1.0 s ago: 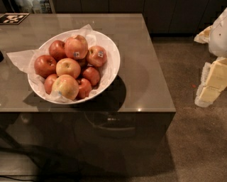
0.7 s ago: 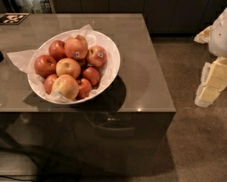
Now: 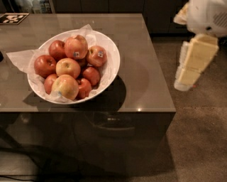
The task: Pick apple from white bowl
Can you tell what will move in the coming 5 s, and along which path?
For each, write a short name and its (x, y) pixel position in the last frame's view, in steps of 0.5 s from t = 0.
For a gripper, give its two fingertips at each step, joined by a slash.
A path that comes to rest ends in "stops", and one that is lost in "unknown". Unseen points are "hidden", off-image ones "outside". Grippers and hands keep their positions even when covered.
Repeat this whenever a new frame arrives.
robot gripper: (181, 88)/(175, 21) (155, 79)/(150, 13) (129, 69)/(124, 5) (108, 61)/(104, 1) (98, 56)/(93, 5) (90, 52)/(85, 7) (91, 54)/(86, 9) (90, 57)/(85, 12) (87, 61)/(82, 16) (88, 64)/(84, 21) (90, 68)/(85, 25)

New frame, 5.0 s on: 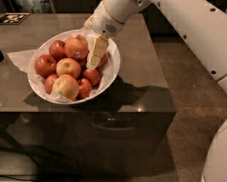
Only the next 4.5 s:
red apple with sticker: (76, 47) (76, 47) (76, 47) (76, 47) (76, 47) (76, 47) (75, 49) (73, 49) (71, 42) (70, 33)
white bowl of apples: (74, 67) (74, 67) (74, 67) (74, 67) (74, 67) (73, 67) (72, 69) (70, 70) stops
robot gripper: (90, 68)/(85, 25) (85, 67)/(81, 24) (79, 69)/(75, 28) (76, 69)/(73, 31) (76, 68)/(73, 34) (76, 67)/(74, 36) (76, 66)/(74, 38) (74, 63)/(73, 36) (73, 55)/(71, 30) (71, 48)/(70, 22)

